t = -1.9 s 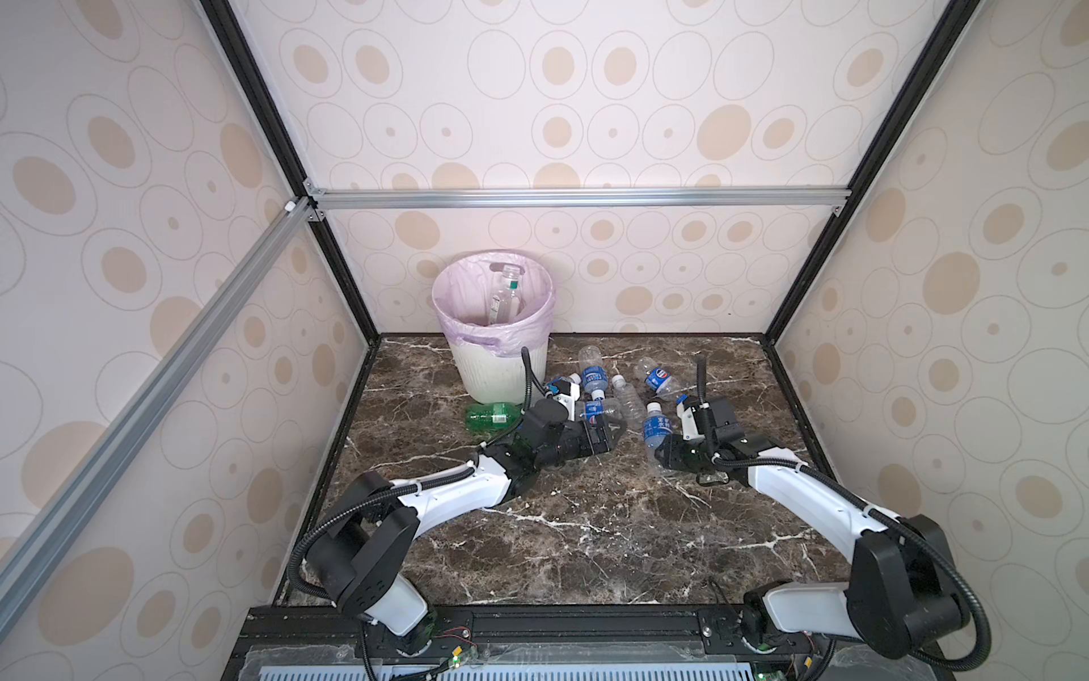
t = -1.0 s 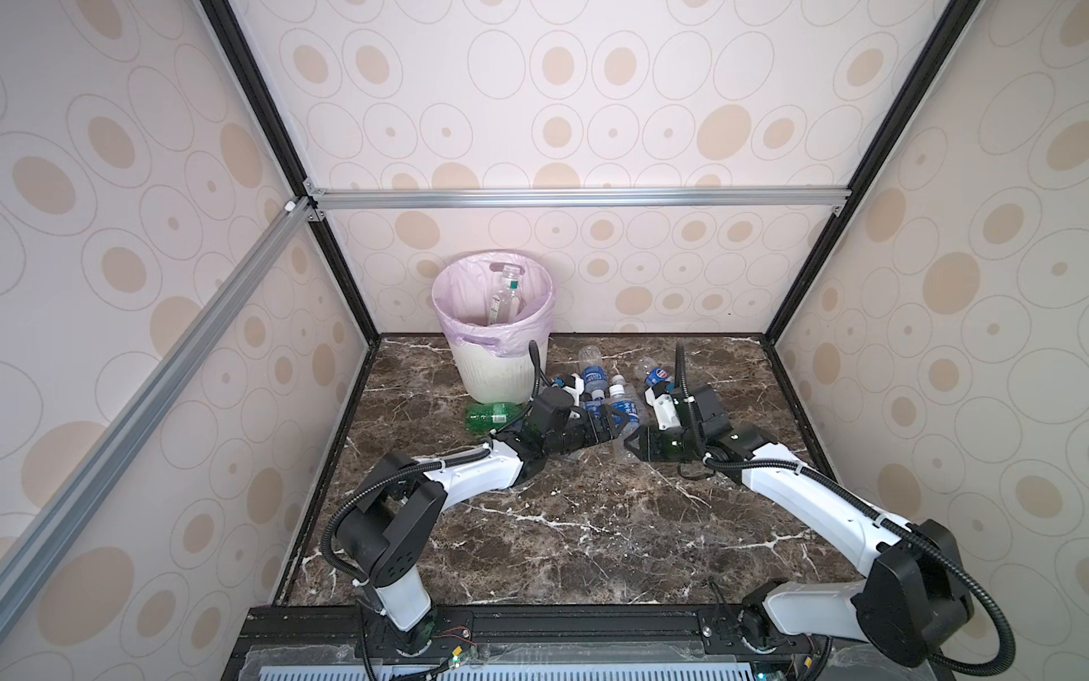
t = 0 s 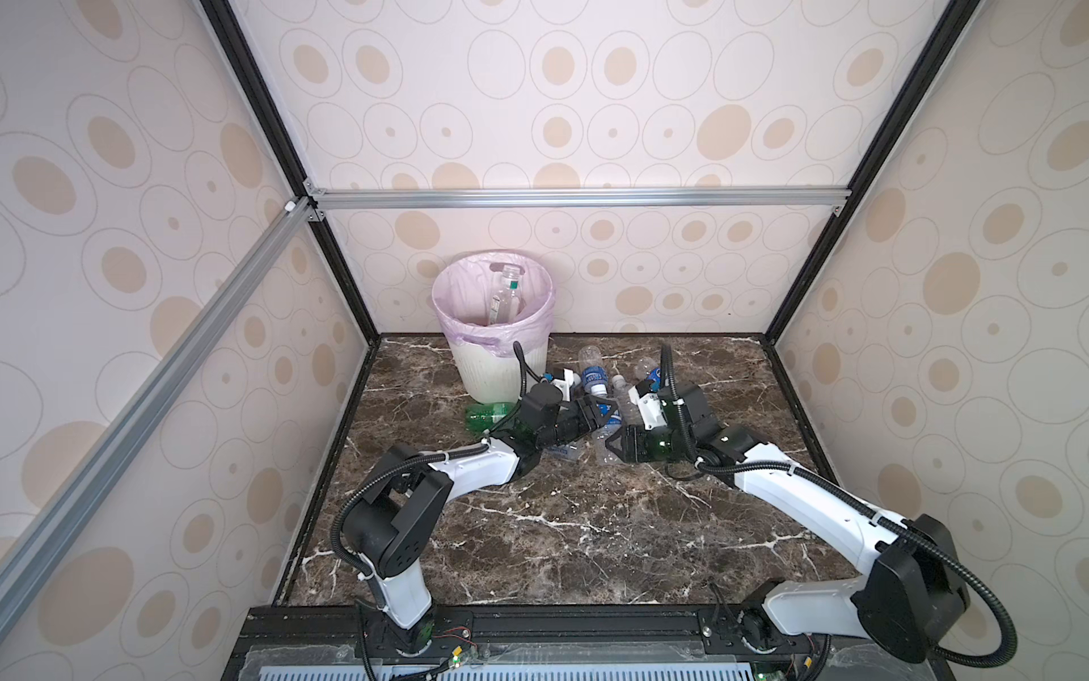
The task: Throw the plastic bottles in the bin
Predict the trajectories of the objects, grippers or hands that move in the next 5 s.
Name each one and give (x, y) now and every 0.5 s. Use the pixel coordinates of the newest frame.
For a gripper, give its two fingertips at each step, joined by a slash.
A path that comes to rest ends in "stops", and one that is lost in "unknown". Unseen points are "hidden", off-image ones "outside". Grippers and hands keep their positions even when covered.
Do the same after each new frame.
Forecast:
blue-label bottle with white cap: (606, 422) (573, 392) (532, 341) (487, 265) (466, 233) hidden hidden hidden hidden hidden hidden
robot's left gripper: (598, 415)/(615, 405) (568, 397)/(586, 387) (515, 330)/(536, 320) (455, 223)/(483, 212) (466, 268)/(500, 247) (441, 234)/(480, 213) (506, 329)/(544, 317) (542, 399)/(576, 390) (569, 420)/(602, 412) (581, 416)/(613, 407) (582, 417)/(614, 408)
robot's right gripper: (605, 442)/(624, 440) (605, 428)/(635, 424) (590, 379)/(623, 372) (563, 347)/(598, 335) (557, 367)/(591, 359) (561, 377)/(594, 371) (612, 364)/(651, 365) (634, 379)/(671, 384) (646, 365)/(680, 367) (646, 376)/(673, 374) (653, 381)/(679, 377)

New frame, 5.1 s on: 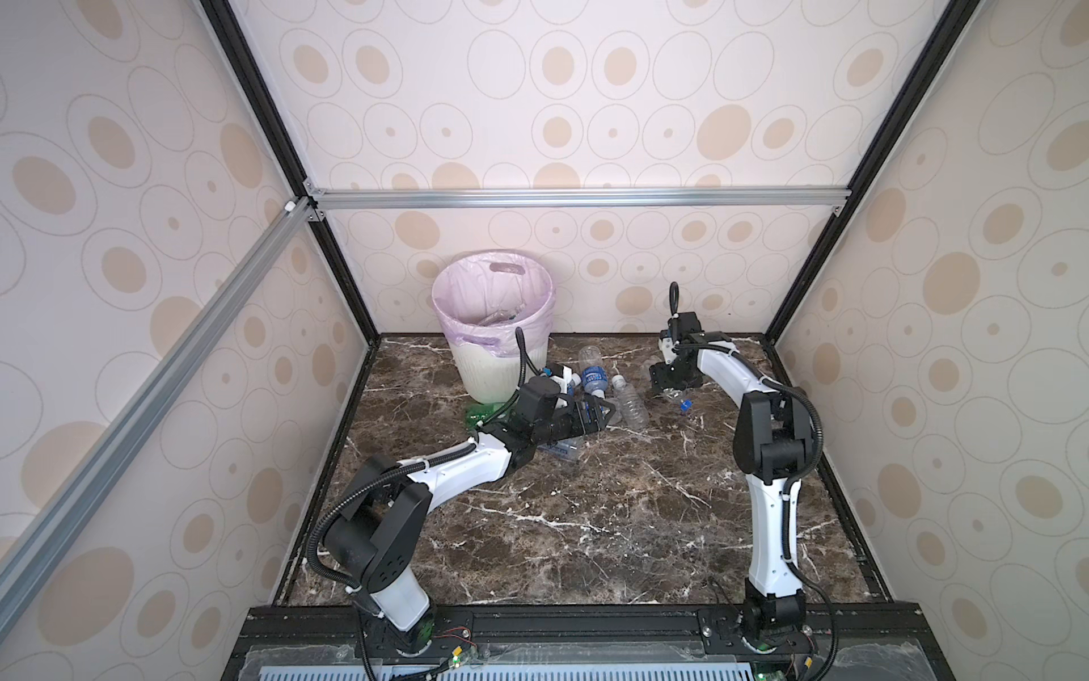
blue-label bottle with blue cap: (670, 388) (670, 386) (670, 382) (662, 378) (624, 389) (602, 405) (594, 403) (580, 400) (544, 366) (508, 297) (487, 265)
robot's left gripper: (582, 418)/(615, 409) (586, 412)/(619, 403) (587, 413)/(620, 404) (577, 406)/(611, 397) (568, 401)/(600, 387) (576, 394)/(601, 380) (578, 391)/(599, 380) (575, 390)/(591, 381) (528, 351)/(545, 341) (492, 278)/(514, 270) (448, 213)/(478, 208)
robot's right gripper: (654, 384)/(680, 380) (656, 386)/(680, 383) (659, 400)/(678, 398) (660, 386)/(679, 387) (616, 408)/(632, 405) (595, 429)/(609, 424) (583, 430)/(596, 424) (578, 428)/(599, 419) (577, 403)/(607, 388) (574, 340)/(607, 329) (563, 308)/(598, 297)

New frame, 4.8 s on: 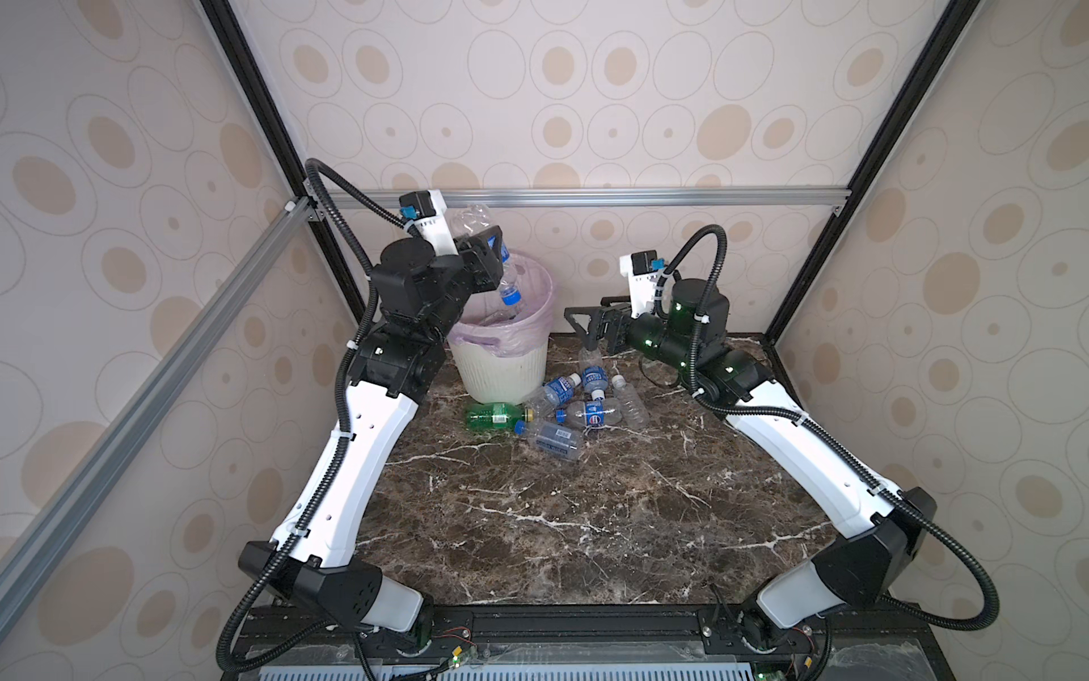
blue-label bottle with blue cap: (492, 257) (480, 276) (468, 295) stops
robot's left gripper: (468, 236)/(494, 230) (450, 213)/(493, 201) (459, 247)/(506, 235) (475, 286)/(520, 275) (522, 369)/(560, 363) (532, 406)/(565, 395) (542, 413)/(574, 401) (543, 413)/(575, 402) (543, 415)/(574, 403) (542, 411)/(573, 399) (535, 412)/(566, 399)
robot's right gripper: (567, 310)/(601, 299) (556, 319)/(589, 309) (558, 334)/(591, 326) (577, 346)/(613, 343) (604, 370)/(641, 376) (589, 368)/(619, 374) (583, 371)/(607, 376) (580, 371)/(601, 377) (580, 376)/(601, 382) (583, 375)/(602, 380) (598, 357)/(618, 363)

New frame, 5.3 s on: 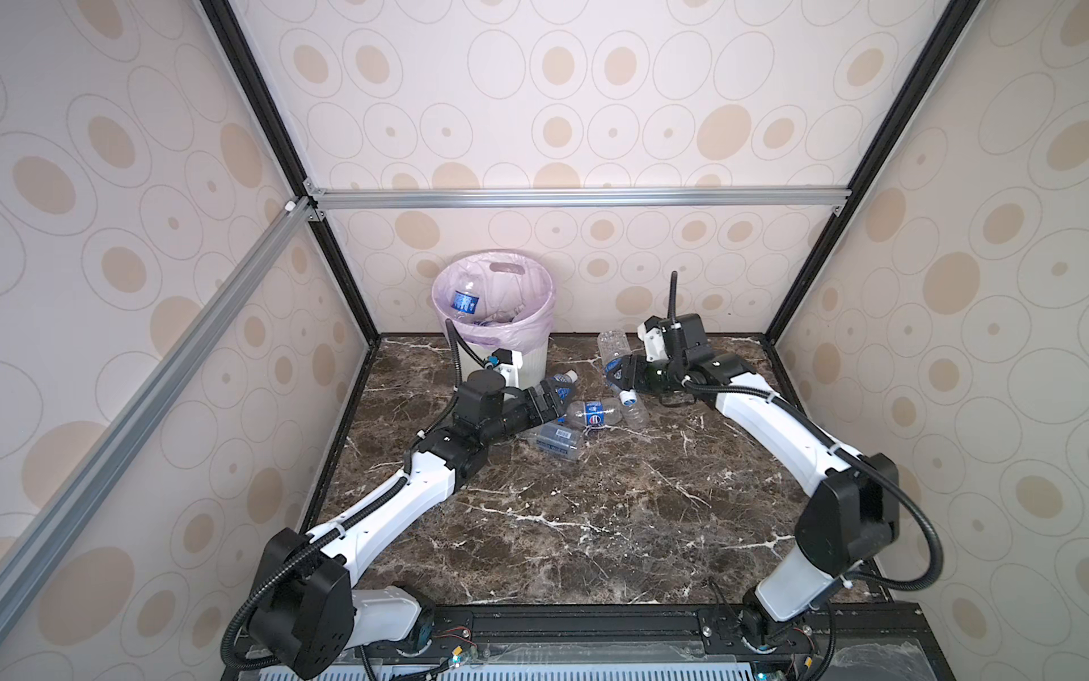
blue-label bottle with white cap: (618, 368) (606, 393) (585, 398) (576, 394) (553, 375) (510, 306) (477, 234) (505, 288) (494, 310) stops
robot's left gripper: (543, 401)/(574, 388) (564, 388)/(591, 376) (574, 384)/(594, 372) (575, 376)/(589, 367) (541, 365)/(557, 355) (497, 292)/(517, 283) (431, 189)/(458, 179) (479, 248)/(510, 228) (465, 221)/(502, 202) (470, 280)/(507, 264) (474, 370)/(508, 355)
robot's right gripper: (609, 373)/(629, 378) (599, 406)/(617, 404) (580, 412)/(596, 407) (576, 410)/(595, 404) (581, 407)/(608, 396) (586, 372)/(616, 360) (576, 359)/(607, 347) (567, 363)/(598, 352) (567, 371)/(596, 365) (587, 375)/(619, 371) (592, 419)/(629, 418)

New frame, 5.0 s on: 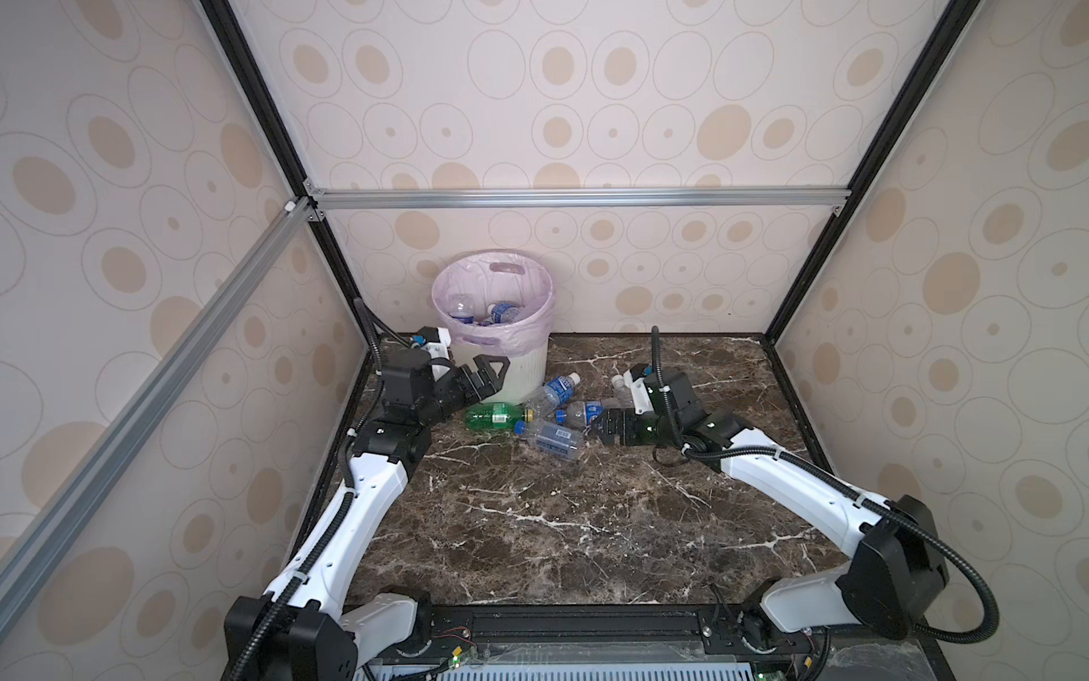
pale-label clear bottle with blue cap: (551, 438) (551, 438) (543, 441) (539, 445) (536, 448) (536, 450) (537, 451) (530, 455) (526, 446) (519, 382) (488, 288)
robot's left gripper: (475, 377)/(508, 362) (486, 450)/(513, 427) (486, 461)/(510, 436) (482, 462)/(506, 437) (474, 466)/(500, 441) (497, 455)/(526, 434) (522, 453)/(557, 441) (518, 461)/(544, 456) (518, 461)/(539, 457) (515, 390)/(537, 389) (490, 281)/(518, 280)
robot's right gripper: (592, 423)/(628, 421) (560, 441)/(594, 437) (534, 457)/(568, 448) (530, 438)/(565, 430) (519, 462)/(552, 454) (542, 442)/(575, 433) (586, 428)/(621, 424) (591, 436)/(625, 432) (589, 439)/(621, 434) (583, 401)/(615, 393) (576, 358)/(609, 345)

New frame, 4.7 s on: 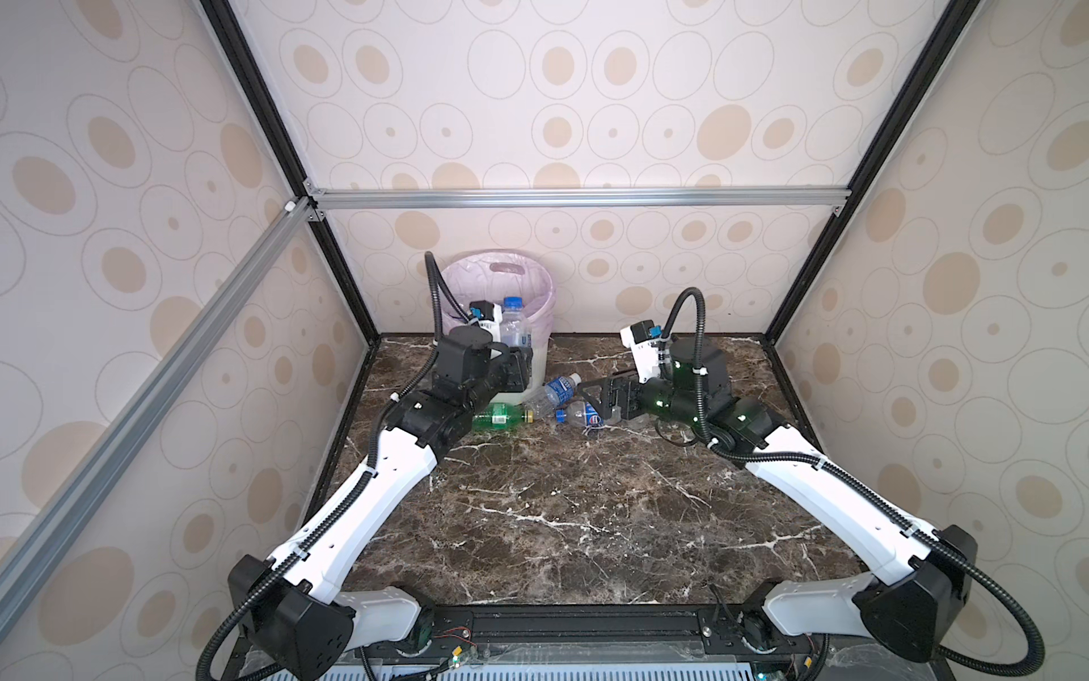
pale-label clear bottle with blue cap: (514, 346) (471, 249) (476, 217) (490, 283) (490, 297) stops
robot's left gripper: (507, 352)/(531, 352) (467, 244)/(498, 242) (457, 208)/(495, 204) (473, 259)/(522, 252) (473, 288)/(521, 281) (480, 364)/(522, 357) (508, 435)/(541, 421) (513, 444)/(542, 426) (513, 447)/(542, 429) (510, 453)/(539, 434) (506, 456)/(536, 436)
robot's right gripper: (579, 386)/(611, 375) (576, 357)/(610, 343) (569, 361)/(603, 348) (570, 370)/(604, 359) (573, 376)/(607, 367) (578, 390)/(614, 386) (592, 399)/(627, 400) (577, 396)/(610, 395) (573, 426)/(606, 426) (570, 434)/(603, 431) (562, 436)/(593, 434)

